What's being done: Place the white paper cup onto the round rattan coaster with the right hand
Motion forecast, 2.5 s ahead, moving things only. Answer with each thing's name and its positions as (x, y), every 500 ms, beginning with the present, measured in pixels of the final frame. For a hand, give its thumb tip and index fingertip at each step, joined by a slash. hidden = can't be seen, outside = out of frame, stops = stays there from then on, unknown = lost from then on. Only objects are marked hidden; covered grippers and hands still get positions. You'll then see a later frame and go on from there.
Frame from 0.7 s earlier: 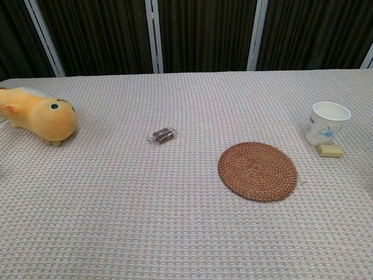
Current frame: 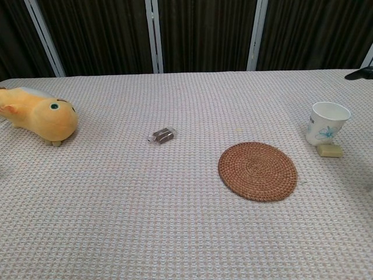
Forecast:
white paper cup: (326, 123) (326, 123) (325, 120) (297, 116) (270, 143) (265, 150)
right robot hand: (372, 124)/(345, 78) (333, 131)/(310, 78) (324, 123)/(312, 98) (297, 118)/(280, 94) (271, 148)/(248, 122) (279, 166)/(238, 109)

